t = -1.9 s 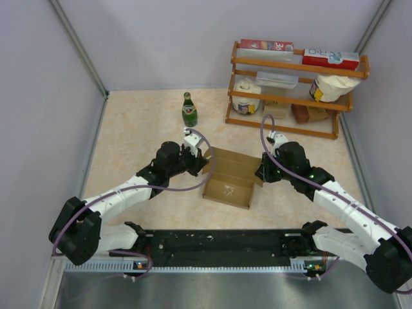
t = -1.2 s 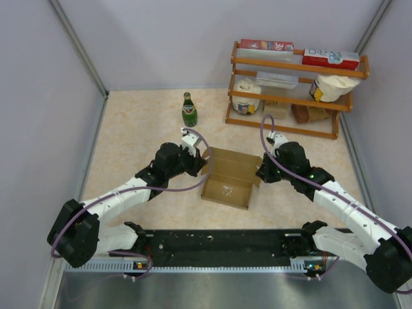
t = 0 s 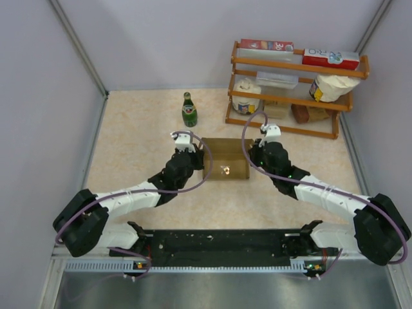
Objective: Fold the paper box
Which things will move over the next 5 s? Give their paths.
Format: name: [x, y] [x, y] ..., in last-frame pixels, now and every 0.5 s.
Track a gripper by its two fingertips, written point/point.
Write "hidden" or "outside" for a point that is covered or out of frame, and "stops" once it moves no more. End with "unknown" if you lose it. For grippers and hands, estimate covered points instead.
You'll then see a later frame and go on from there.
brown cardboard box: [226, 159] [226, 164] [226, 169] [226, 173] [223, 177] [222, 181] [223, 182] [225, 185] [229, 193] [234, 204] [237, 208]
robot's left gripper: [202, 150]/[203, 150] [203, 158]/[204, 158] [204, 162]/[205, 162] [203, 167]/[204, 167] [199, 171]/[200, 171] [198, 173]/[199, 173] [198, 173]/[203, 173] [199, 183]/[207, 184] [200, 193]/[207, 195] [208, 207]/[212, 211] [208, 220]/[209, 222]
robot's right gripper: [249, 150]/[249, 150] [250, 155]/[250, 155] [250, 158]/[250, 158] [248, 166]/[252, 166] [250, 170]/[259, 167] [242, 161]/[250, 158] [222, 168]/[224, 167] [217, 170]/[219, 169] [218, 176]/[220, 175] [227, 179]/[229, 178] [229, 172]/[231, 171]

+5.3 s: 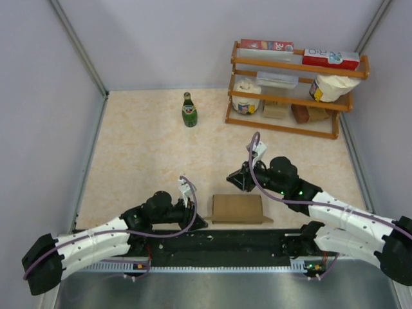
brown cardboard box: [238, 210] [237, 210] [236, 210] [236, 210] [236, 210] [236, 209] [232, 204] [228, 186] [229, 178] stops
robot's left gripper: [206, 222]/[208, 225] [206, 221]/[211, 228] [211, 209]/[213, 214] [207, 178]/[213, 180] [212, 177]/[212, 177] [217, 193]/[217, 193] [212, 196]/[212, 196] [206, 178]/[206, 178] [201, 178]/[202, 178] [200, 175]/[208, 176] [205, 180]/[216, 182]
robot's right gripper: [227, 178]/[229, 176] [228, 202]/[229, 201] [231, 204]/[232, 203] [247, 187]/[251, 186] [275, 218]/[280, 219] [264, 221]/[267, 221] [261, 210]/[265, 210] [253, 184]/[256, 184] [255, 166]/[258, 166] [246, 167]/[258, 165] [244, 175]/[255, 174]

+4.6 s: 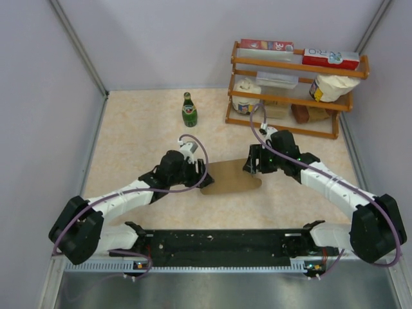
robot's left gripper: [203, 179]/[214, 180] [204, 181]/[215, 182] [205, 182]/[213, 183] [202, 178]/[210, 179] [188, 167]/[207, 168] [196, 180]/[215, 183] [196, 184]/[215, 187] [197, 186]/[216, 189] [197, 184]/[216, 187] [199, 185]/[217, 188] [201, 187]/[218, 189]
robot's right gripper: [244, 168]/[256, 167] [245, 177]/[254, 176] [246, 177]/[251, 176] [248, 173]/[257, 172] [253, 162]/[273, 162] [245, 179]/[264, 178] [245, 185]/[261, 184] [245, 185]/[258, 185] [244, 186]/[257, 185] [243, 187]/[255, 186] [242, 188]/[252, 187]

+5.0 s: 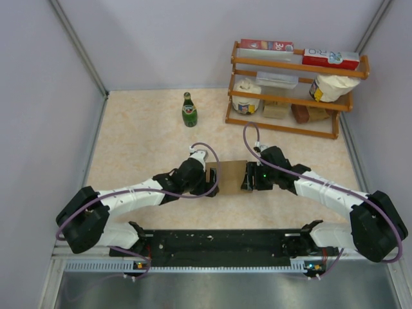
robot's left gripper: [201, 187]/[218, 190] [204, 185]/[218, 187] [204, 187]/[218, 189] [203, 187]/[220, 190] [203, 190]/[218, 193] [204, 191]/[217, 194] [206, 190]/[217, 192] stops

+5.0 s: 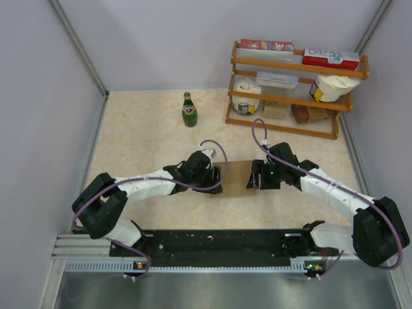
robot's right gripper: [248, 187]/[260, 187] [245, 173]/[257, 174] [244, 172]/[255, 173] [243, 171]/[254, 172] [243, 171]/[254, 172] [242, 172]/[253, 173] [242, 171]/[253, 173] [249, 168]/[263, 169] [253, 184]/[264, 184] [249, 182]/[259, 183] [248, 184]/[256, 184]

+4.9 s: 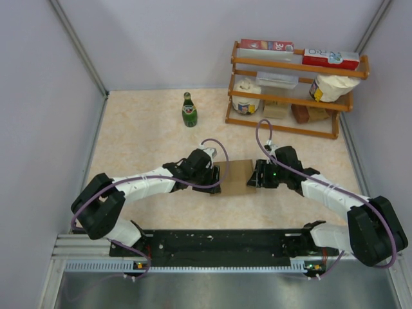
robot's left gripper: [209, 189]/[220, 191] [210, 189]/[221, 191] [210, 189]/[221, 191] [211, 189]/[222, 191] [211, 189]/[221, 191] [211, 189]/[221, 191] [208, 186]/[219, 189] [203, 183]/[216, 186] [197, 181]/[212, 184] [195, 179]/[209, 181] [200, 183]/[200, 183]
robot's right gripper: [248, 184]/[256, 184] [248, 184]/[255, 184] [248, 183]/[255, 184] [248, 184]/[258, 185] [249, 168]/[259, 169] [251, 163]/[258, 164] [250, 162]/[256, 164] [249, 163]/[255, 164] [250, 162]/[256, 163] [252, 145]/[254, 145] [250, 158]/[251, 158]

